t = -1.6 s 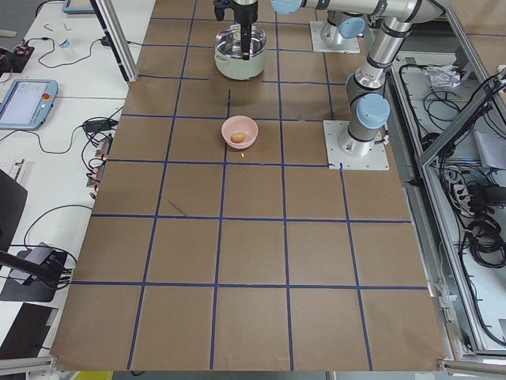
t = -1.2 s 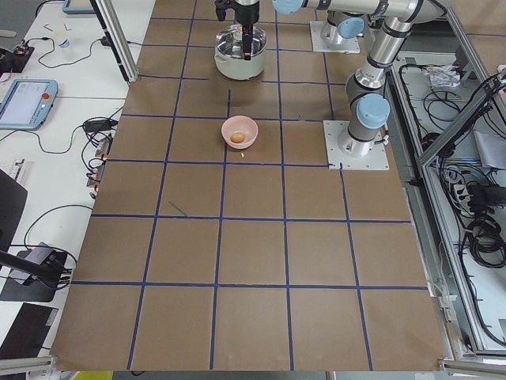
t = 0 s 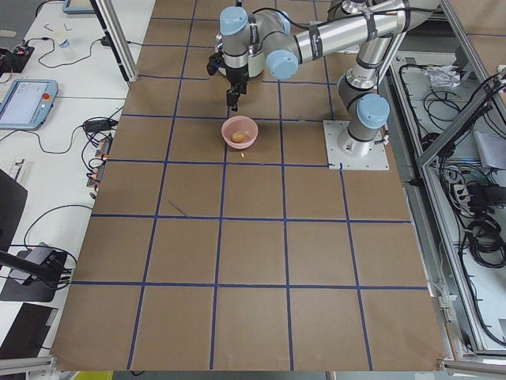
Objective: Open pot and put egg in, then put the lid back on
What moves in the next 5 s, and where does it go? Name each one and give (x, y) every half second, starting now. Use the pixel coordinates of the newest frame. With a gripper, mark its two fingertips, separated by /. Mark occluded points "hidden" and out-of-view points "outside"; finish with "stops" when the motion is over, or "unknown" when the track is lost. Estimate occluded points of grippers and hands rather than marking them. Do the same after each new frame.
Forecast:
right gripper: (232, 111)/(236, 104) (234, 126)/(238, 118) (237, 138)/(240, 129) (242, 140)/(240, 130) (245, 141)/(240, 130) (247, 141)/(240, 131) (245, 142)/(240, 132) (243, 143)/(239, 133) stops

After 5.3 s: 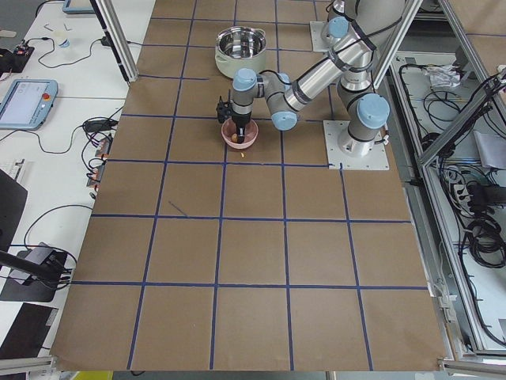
brown egg: (238, 138) (233, 122) (228, 107) (232, 79) (239, 46) hidden hidden hidden hidden hidden hidden
right gripper: (240, 143)/(239, 135) (235, 128)/(234, 120) (230, 113)/(229, 105) (232, 85)/(232, 77) (238, 51)/(239, 44) (234, 51)/(236, 43) (230, 52)/(232, 44) (231, 54)/(232, 46) (239, 58)/(240, 50) (247, 62)/(247, 54) (244, 61)/(244, 53)

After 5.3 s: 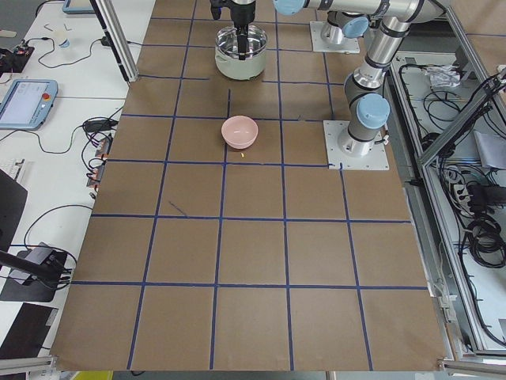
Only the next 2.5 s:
left gripper: (240, 37)/(240, 32) (240, 37)/(240, 31) (240, 37)/(240, 31) (240, 35)/(240, 29) (240, 31)/(240, 25) (240, 27)/(240, 21)

